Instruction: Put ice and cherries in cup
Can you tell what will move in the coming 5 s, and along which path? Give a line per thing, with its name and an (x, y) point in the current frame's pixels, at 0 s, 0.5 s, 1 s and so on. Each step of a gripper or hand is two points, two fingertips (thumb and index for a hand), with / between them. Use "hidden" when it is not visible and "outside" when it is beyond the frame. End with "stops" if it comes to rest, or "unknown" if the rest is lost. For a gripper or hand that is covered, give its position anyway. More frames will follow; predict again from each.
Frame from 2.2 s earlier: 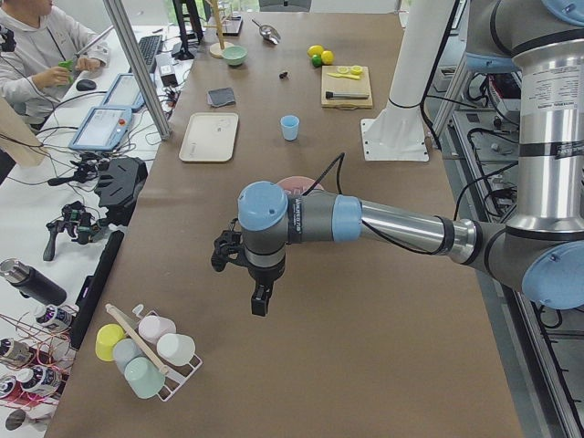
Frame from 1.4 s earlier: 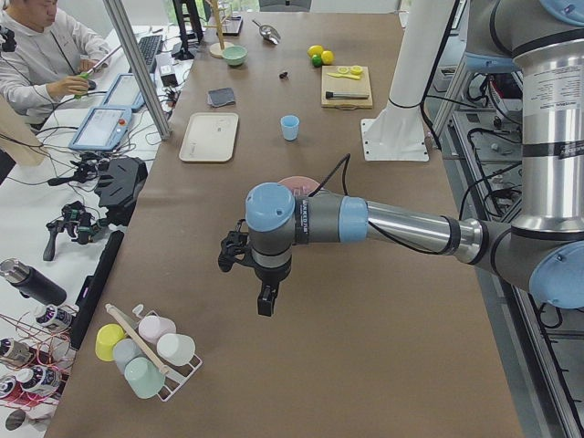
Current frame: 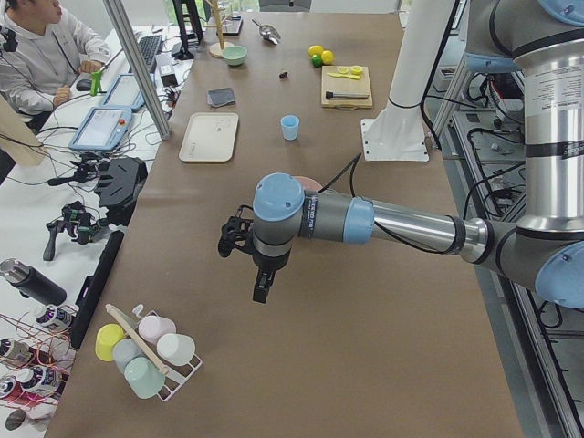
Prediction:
hand on the left: (67, 88)/(69, 94) (68, 88)/(72, 93) (68, 86)/(71, 91) (67, 86)/(70, 91) (64, 92)/(67, 96) (60, 95)/(63, 100) (56, 97)/(59, 102) (51, 99)/(55, 105) stops
hand on the right: (88, 63)/(81, 68) (66, 64)/(61, 70) (61, 71)/(57, 78) (60, 77)/(58, 85) (63, 77)/(65, 86) stops
robot's left gripper: (262, 297)/(272, 265) (263, 286)/(274, 254) (261, 271)/(271, 240) (262, 238)/(274, 211) (267, 219)/(278, 197) (276, 200)/(284, 180) (289, 197)/(296, 179) (297, 197)/(304, 180) (300, 198)/(305, 183) (300, 200)/(305, 187) (300, 200)/(304, 189)

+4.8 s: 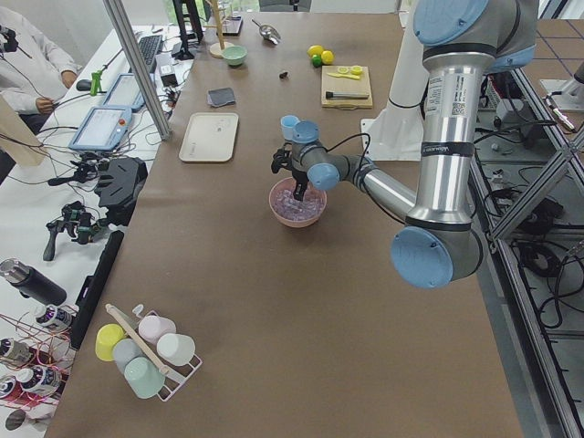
hand on the left: (49, 99)/(53, 106) (49, 99)/(53, 106) (49, 99)/(53, 106) (49, 99)/(53, 106) (49, 99)/(53, 106) (57, 95)/(61, 101) (70, 87)/(75, 92) (84, 78)/(89, 83) stops
robot's left gripper: (300, 200)/(304, 189) (299, 199)/(303, 188) (298, 199)/(302, 188) (299, 187)/(299, 187) (297, 184)/(297, 183) (291, 190)/(297, 175) (285, 193)/(296, 178) (285, 194)/(297, 182) (289, 194)/(301, 182) (291, 194)/(301, 183) (292, 191)/(297, 185)

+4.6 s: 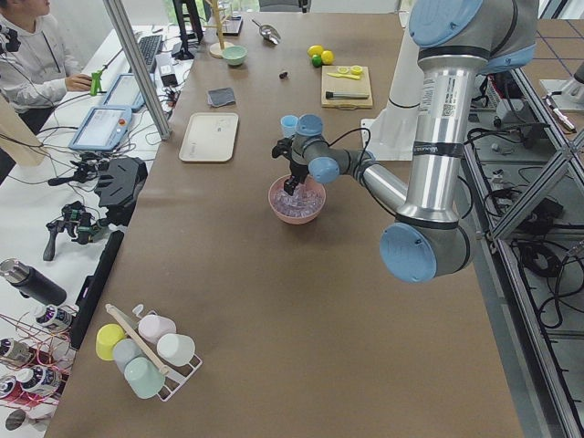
hand on the right: outside outside (126, 25)/(134, 23) (131, 28)/(140, 26) (140, 35)/(150, 33) (137, 44)/(148, 43) (104, 59)/(113, 60) (75, 74)/(80, 75) stops
robot's left gripper: (291, 194)/(301, 184) (292, 190)/(297, 185) (291, 182)/(295, 178) (282, 149)/(286, 145) (285, 117)/(288, 113) (290, 113)/(292, 110) (288, 116)/(292, 109) (281, 126)/(288, 111) (286, 159)/(294, 143) (290, 181)/(297, 165) (288, 198)/(296, 182)

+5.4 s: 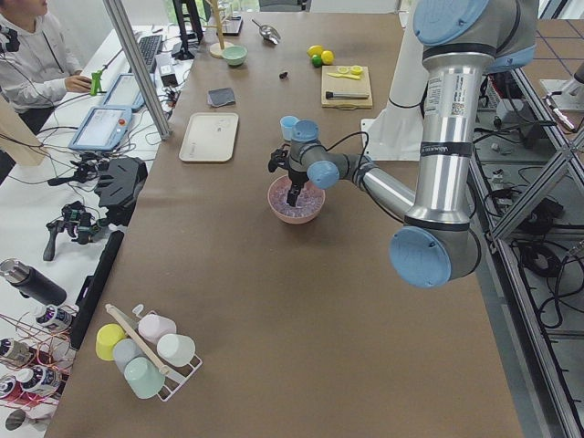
clear ice cube: (290, 202) (290, 202) (290, 202) (290, 202) (290, 202) (290, 202) (291, 189) (291, 173) (292, 153) (292, 133) (293, 119)
hand on the left: (87, 78)/(92, 81) (82, 76)/(87, 81) (77, 75)/(81, 80) (62, 71)/(66, 77) (14, 59)/(17, 65) (28, 52)/(35, 59) outside outside outside outside outside
hand on the right: (75, 74)/(80, 75) (74, 74)/(79, 76) (72, 75)/(78, 77) (70, 76)/(75, 80) (66, 80)/(66, 89) outside outside outside outside outside outside
robot's left gripper: (293, 205)/(301, 189) (296, 205)/(304, 189) (295, 205)/(303, 189) (292, 205)/(301, 189) (289, 205)/(298, 189) (289, 203)/(296, 191) (288, 200)/(294, 190) (288, 179)/(293, 169) (283, 142)/(287, 132) (292, 123)/(295, 113) (291, 117)/(293, 107)

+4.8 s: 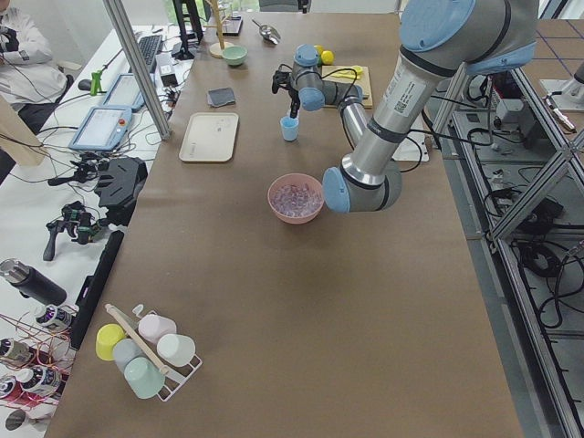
robot's left gripper: (293, 118)/(295, 108) (290, 117)/(292, 107) (287, 118)/(291, 101) (279, 131)/(283, 113) (274, 147)/(279, 127) (273, 157)/(279, 136) (273, 160)/(279, 139) (272, 160)/(278, 139) (272, 160)/(278, 139) (271, 160)/(277, 139) (264, 168)/(272, 146)
robot's right gripper: (306, 14)/(302, 11) (306, 14)/(302, 11) (304, 14)/(300, 10) (292, 22)/(288, 17) (288, 45)/(283, 38) (287, 64)/(281, 56) (286, 70)/(281, 64) (287, 72)/(283, 67) (288, 73)/(285, 69) stops

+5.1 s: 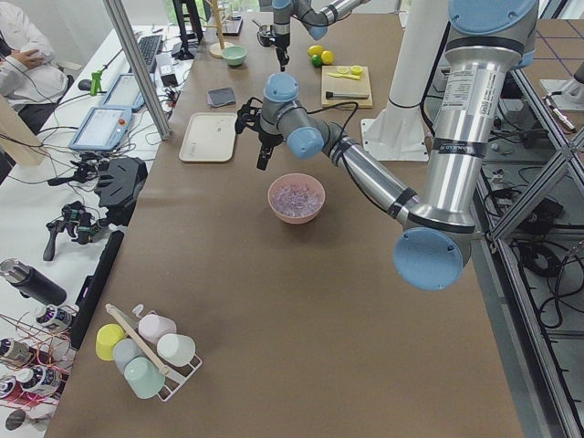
dark red cherries: hidden hidden hidden hidden hidden hidden (288, 99) (294, 111) hidden hidden hidden
robot's left gripper: (262, 169)/(270, 147) (261, 169)/(269, 147) (260, 168)/(269, 146) (260, 168)/(268, 146) (260, 169)/(268, 147) (258, 169)/(267, 147) (251, 205)/(265, 183) (252, 227)/(267, 204) (256, 232)/(270, 209) (255, 234)/(269, 210) (254, 239)/(268, 215)
robot's right gripper: (284, 72)/(284, 72) (286, 75)/(283, 70) (286, 78)/(283, 72) (286, 78)/(284, 75) (285, 77)/(285, 77) (282, 77)/(282, 76) (289, 93)/(289, 93) (297, 106)/(297, 106) (294, 111)/(294, 110) (286, 112)/(286, 111) (283, 113)/(283, 108)

